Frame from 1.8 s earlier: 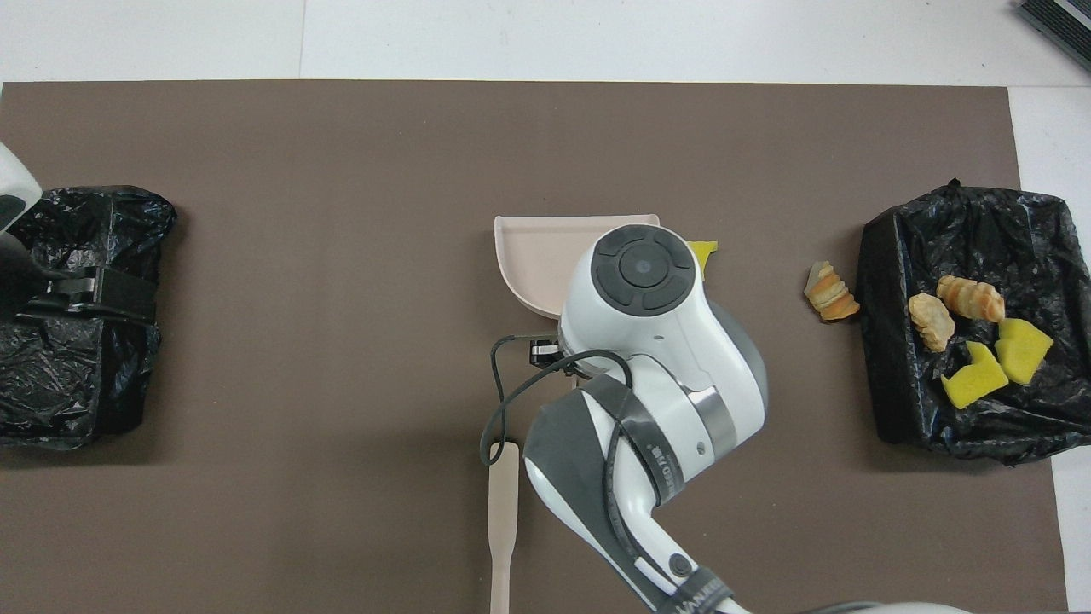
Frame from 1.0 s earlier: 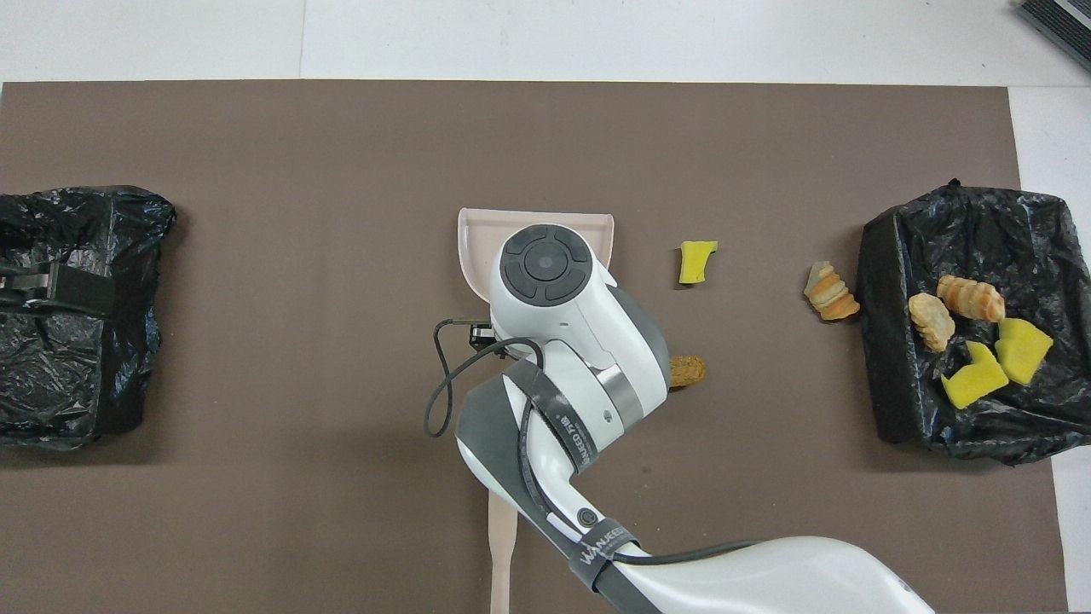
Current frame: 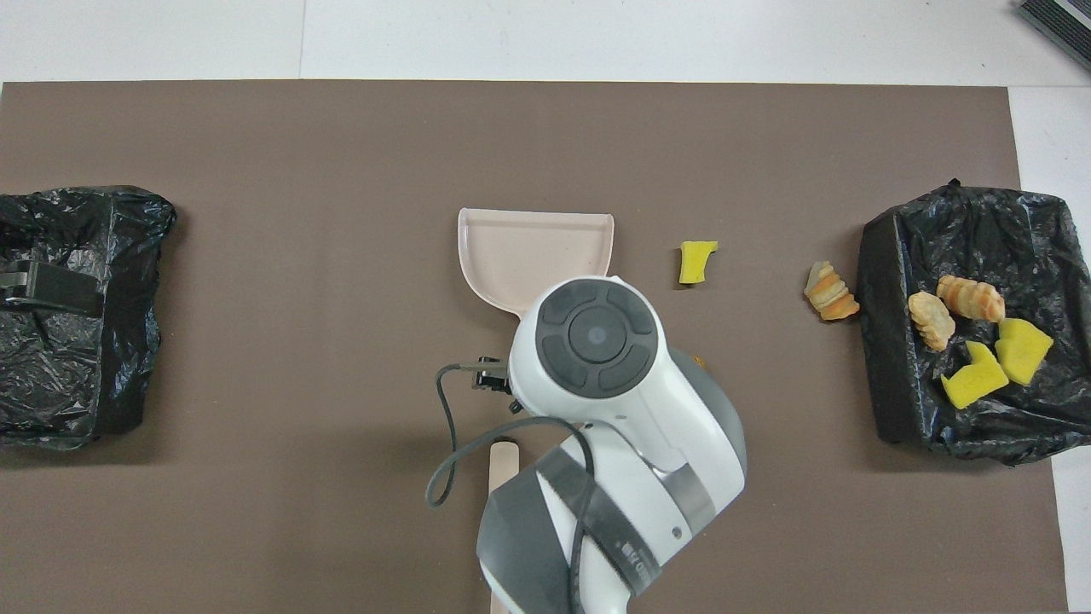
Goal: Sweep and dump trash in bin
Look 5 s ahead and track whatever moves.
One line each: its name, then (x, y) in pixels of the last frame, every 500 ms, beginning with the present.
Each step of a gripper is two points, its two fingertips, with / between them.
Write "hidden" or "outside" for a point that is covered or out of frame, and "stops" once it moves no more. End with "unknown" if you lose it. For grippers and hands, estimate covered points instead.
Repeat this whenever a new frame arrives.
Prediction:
beige dustpan: (535, 280) (535, 280) (535, 280) (535, 280) (535, 280) (535, 280) (535, 280) (532, 278) (504, 254) (471, 226) (464, 249)
beige hand brush: (503, 532) (503, 532) (503, 532) (503, 532) (503, 532) (507, 532) (533, 518) (583, 499) (677, 441) (779, 375) (850, 333)
robot's left gripper: (88, 304)/outside (89, 304)/outside (151, 312)/(48, 308) (344, 306)/(260, 299) (500, 332)/(433, 327) (541, 344)/(476, 339) (554, 351)/(491, 348) (535, 348)/(511, 347) (500, 324)/(480, 318) (405, 282)/(390, 266) (371, 297)/(362, 276)
robot's right gripper: (582, 384)/(507, 378) (566, 489)/(490, 486) (546, 572)/(475, 562) (540, 606)/(475, 597) outside/(488, 612) outside (528, 597)/(509, 595) (586, 567)/(566, 563) (681, 513)/(661, 508) (776, 441)/(755, 438) (880, 374)/(859, 376)

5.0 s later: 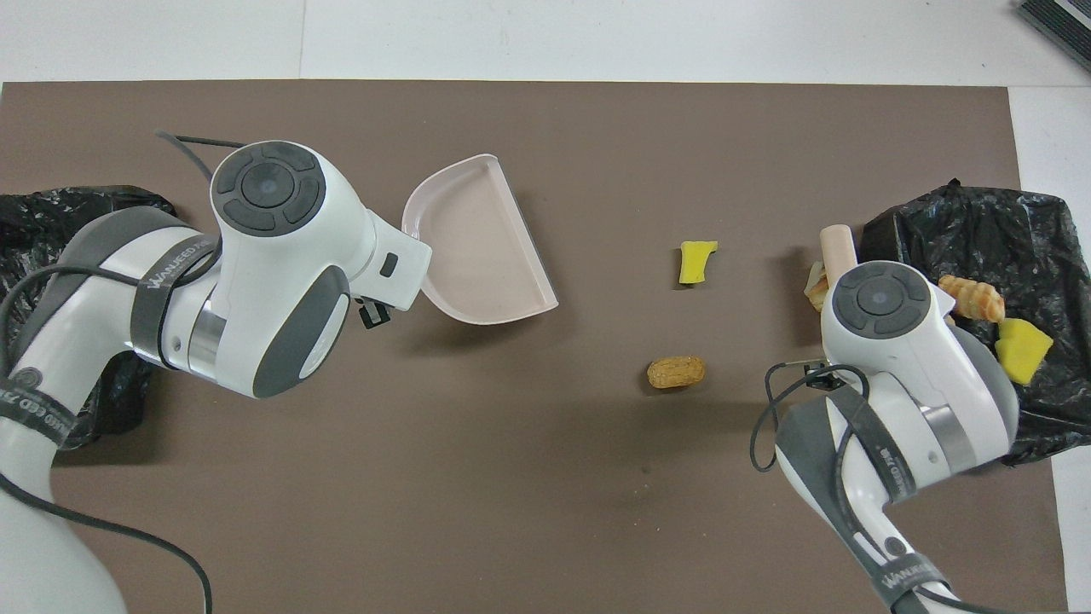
beige dustpan: (464, 249) (464, 285) (469, 329) stops
beige hand brush: (851, 333) (864, 324) (672, 367) (587, 384) (520, 392) (543, 391) (695, 384) (727, 406) (656, 396) (593, 390) (567, 398)
yellow sponge piece: (696, 261) (696, 261) (629, 283) (551, 305) (529, 304) (524, 315) (518, 320) stops
striped croissant piece: (830, 292) (829, 292) (645, 334) (563, 358) (542, 363) (538, 365) (537, 375) (535, 374) (533, 375) (530, 375) (504, 374)
brown nugget: (675, 372) (675, 372) (663, 379) hidden hidden hidden (663, 380) (660, 380) (622, 376) (564, 369) (538, 370)
robot's left gripper: (370, 297)/(362, 276) (374, 351)/(368, 330) (381, 360)/(375, 338) (391, 364)/(385, 344) (390, 364)/(385, 343) (390, 364)/(385, 343) (390, 364)/(385, 344) (387, 359)/(382, 338) stops
robot's right gripper: (880, 373)/(859, 376) (834, 378)/(815, 381) (673, 418)/(655, 422) (607, 439)/(590, 441) (531, 460)/(513, 461) (591, 454)/(572, 456) (710, 453)/(691, 451) (728, 470)/(710, 465) (660, 454)/(642, 451) (568, 462)/(551, 460) (520, 471)/(503, 468)

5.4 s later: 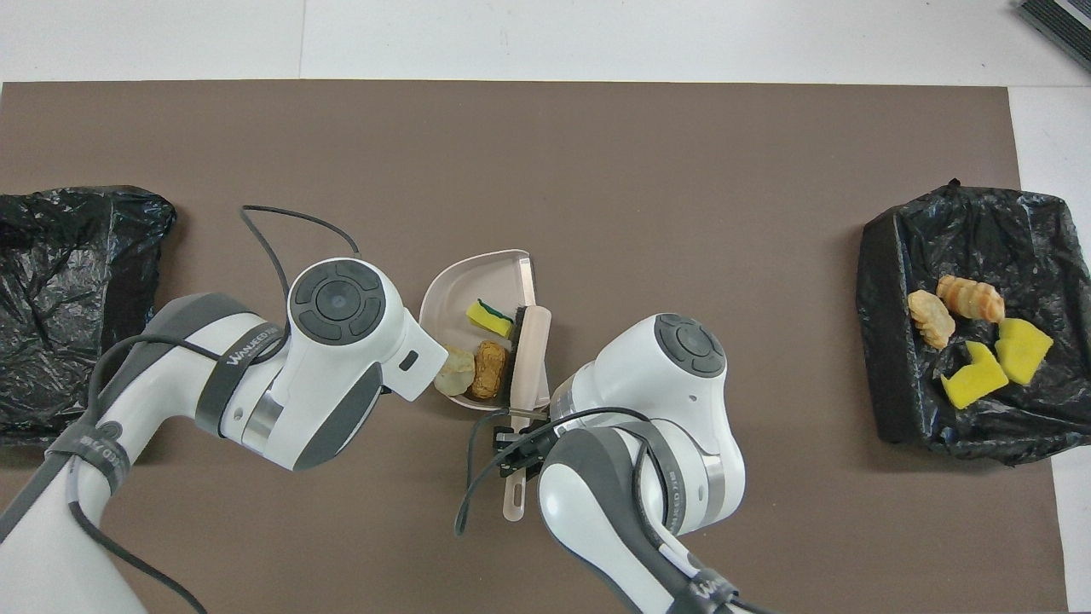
beige dustpan: (469, 334) (453, 333) (340, 287) (239, 273) (95, 268) (14, 295) (6, 273) (2, 251) hidden hidden hidden
beige hand brush: (523, 408) (591, 401) (529, 503) (498, 525) stops
yellow sponge piece: (491, 317) (476, 317) (362, 273) (261, 258) (115, 254) (4, 291) hidden hidden hidden (7, 293) (14, 302)
striped croissant piece: (453, 370) (440, 372) (316, 328) (212, 316) (66, 319) hidden hidden (3, 343) (29, 390) stops
brown nugget: (488, 370) (476, 372) (355, 329) (259, 321) (122, 319) (3, 343) (50, 332) (62, 324) stops
robot's left gripper: (365, 346)/(363, 326) (316, 325)/(316, 304) (193, 285)/(195, 262) (32, 275)/(34, 250) outside outside outside outside outside outside outside
robot's right gripper: (585, 468)/(567, 466) (592, 497)/(573, 497) (534, 593)/(513, 595) (513, 604)/(494, 606) (534, 592)/(482, 598) (578, 523)/(504, 528) (708, 417)/(629, 437) (893, 329)/(814, 354) (1000, 299)/(914, 308) (1047, 282)/(954, 280) (1037, 282)/(943, 282)

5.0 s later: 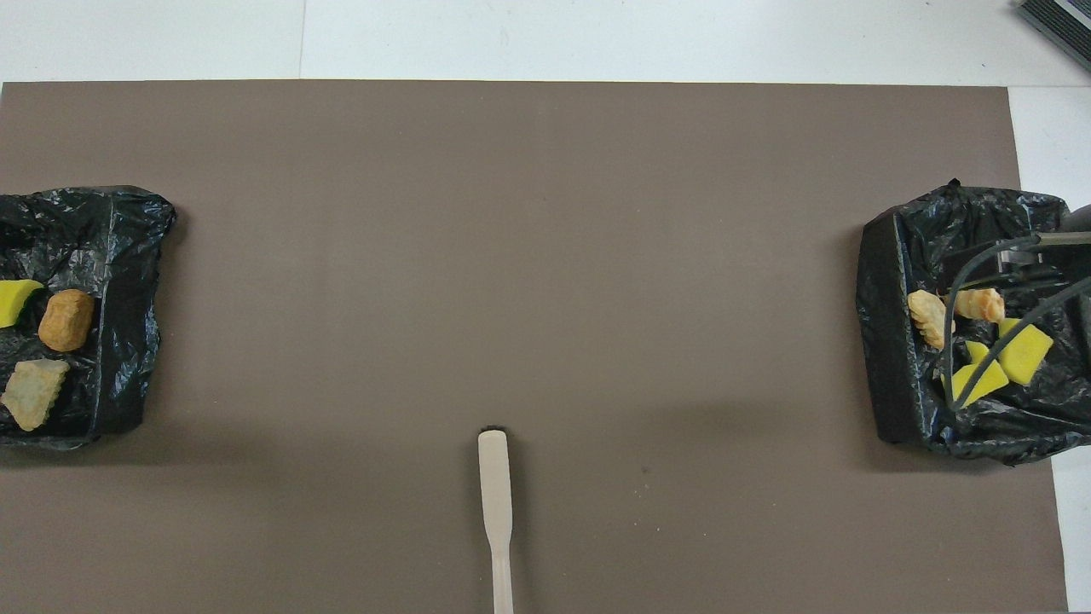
beige dustpan: hidden hidden hidden (227, 207) (341, 221) (424, 234) (484, 242) (499, 237) stops
robot's left gripper: outside outside outside (180, 282)/(161, 260) (363, 320)/(340, 309) (460, 319)/(439, 316) (491, 312)/(470, 312) (502, 304)/(481, 304) (502, 297)/(466, 298) (430, 241)/(363, 250) (258, 254)/(178, 254)

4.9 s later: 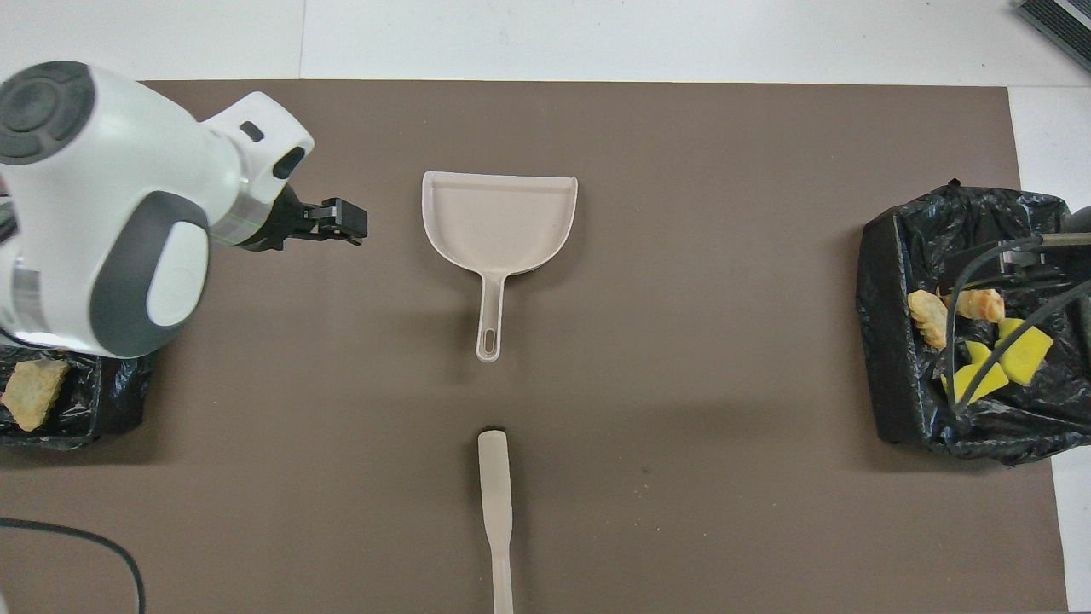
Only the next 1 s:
robot's left gripper: (280, 247)/(202, 248) (144, 295)/(43, 293) (105, 309)/outside

